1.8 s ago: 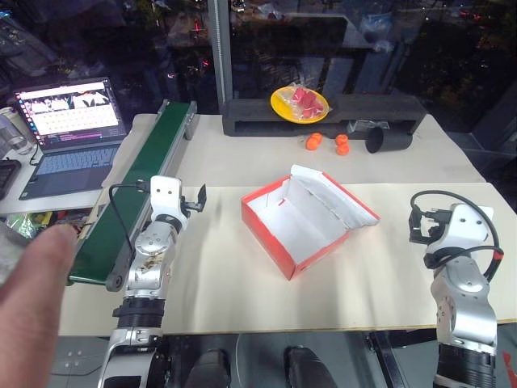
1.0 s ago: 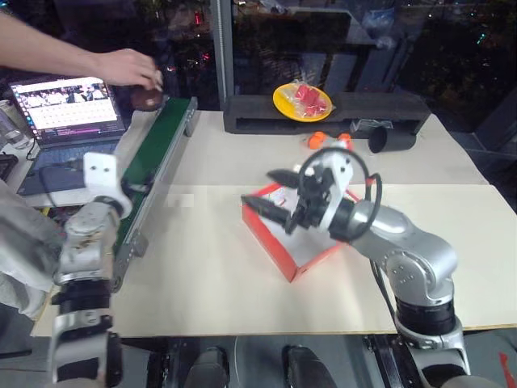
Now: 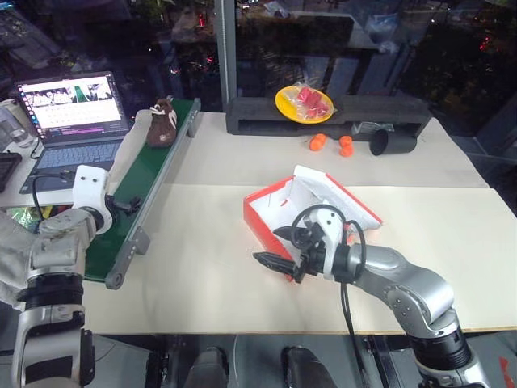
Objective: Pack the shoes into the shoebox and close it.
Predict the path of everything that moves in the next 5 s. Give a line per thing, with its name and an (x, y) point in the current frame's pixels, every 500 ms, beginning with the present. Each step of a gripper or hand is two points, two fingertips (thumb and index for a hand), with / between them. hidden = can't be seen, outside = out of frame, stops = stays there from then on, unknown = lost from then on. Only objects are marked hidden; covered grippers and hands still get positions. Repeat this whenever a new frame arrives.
brown shoe with white laces: (162, 124) (150, 144) (137, 167) (147, 175) (184, 165) (220, 155) (254, 148) (276, 158) (284, 155) (315, 152) (318, 204)
left gripper: (99, 192)/(137, 199) (97, 184)/(135, 191) (103, 184)/(139, 192) (129, 194)/(151, 200) (164, 186)/(185, 196) (198, 178)/(218, 192) (229, 172)/(249, 190) (249, 179)/(270, 198) (255, 175)/(279, 198) (248, 191)/(271, 218) (253, 197)/(274, 226)
right gripper: (253, 255)/(273, 231) (253, 268)/(271, 242) (253, 272)/(271, 247) (254, 264)/(273, 240) (263, 226)/(280, 216) (273, 187)/(287, 191) (280, 152)/(292, 169) (275, 140)/(286, 158) (282, 140)/(291, 157) (306, 142)/(314, 156) (295, 190)/(306, 193)

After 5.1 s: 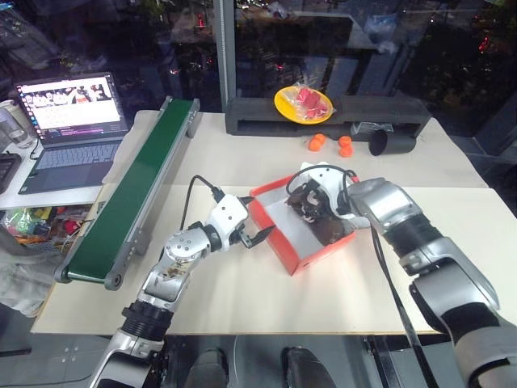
brown shoe with white laces: hidden hidden hidden (123, 81) (182, 109) (170, 128) (158, 147) (152, 162) (153, 172) (258, 160) (277, 174)
red shoebox with hinged lid: (306, 217) (309, 214) (310, 216) (315, 217) (315, 217) (315, 217) (315, 217) (316, 217) (319, 217) (317, 217) (312, 217)
left gripper: (254, 197)/(275, 226) (251, 201)/(271, 230) (152, 161)/(185, 164) (121, 183)/(155, 187) (125, 184)/(159, 189) (125, 186)/(158, 191) (124, 187)/(157, 193) (127, 187)/(158, 193) (134, 185)/(161, 192) (245, 168)/(266, 181) (265, 181)/(285, 197)
right gripper: (291, 202)/(302, 202) (287, 204)/(301, 196) (288, 172)/(307, 149) (270, 246)/(289, 222) (266, 257)/(287, 232) (266, 257)/(287, 232) (266, 256)/(287, 233) (267, 253)/(289, 231) (269, 244)/(292, 225) (270, 175)/(283, 191) (274, 162)/(284, 181)
human hand: outside outside outside (115, 69)/(123, 78) (139, 86)/(154, 91) outside outside outside outside outside outside

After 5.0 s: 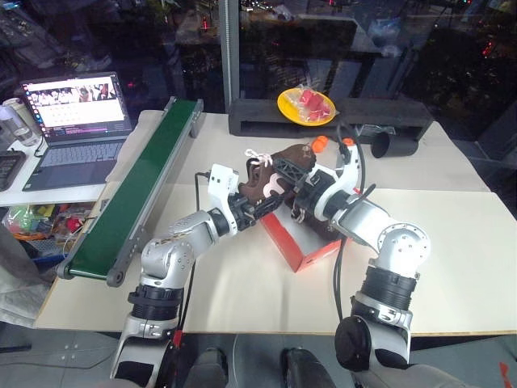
brown shoe with white laces: (277, 174) (288, 169) (318, 166) (303, 215) (301, 220) (301, 223) (299, 223) (294, 222) (285, 222) hidden hidden
red shoebox with hinged lid: (312, 217) (311, 216) (309, 215) (311, 216) (313, 215) (317, 215) (318, 215) (313, 214) (303, 214) (301, 212) (301, 208)
white handheld controller: hidden hidden hidden hidden hidden hidden (57, 218) (72, 212) (81, 202) hidden hidden
left gripper: (265, 181)/(285, 197) (263, 186)/(286, 205) (253, 214)/(275, 235) (260, 222)/(281, 244) (262, 222)/(283, 245) (260, 221)/(281, 243) (262, 222)/(283, 244) (265, 222)/(286, 244) (266, 220)/(287, 241) (264, 217)/(285, 240) (262, 215)/(283, 237)
right gripper: (274, 162)/(284, 181) (289, 167)/(296, 176) (317, 164)/(326, 155) (294, 207)/(305, 197) (288, 194)/(305, 182) (357, 203)/(371, 194) (400, 220)/(403, 231) (394, 222)/(385, 246) (387, 211)/(368, 233) (364, 193)/(353, 211) (332, 169)/(340, 182)
human hand: outside outside outside outside outside outside (152, 185)/(32, 206) (169, 193)/(44, 198) (173, 187)/(62, 178) outside outside

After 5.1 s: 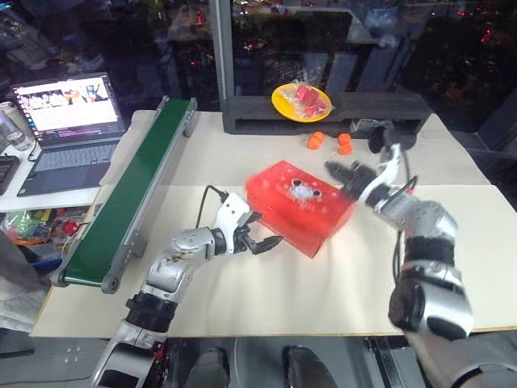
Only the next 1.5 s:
left gripper: (262, 214)/(283, 237) (260, 213)/(281, 236) (225, 196)/(251, 210) (179, 199)/(211, 203)
right gripper: (326, 164)/(338, 176) (299, 211)/(311, 204) (335, 200)/(338, 210) (394, 225)/(402, 224)

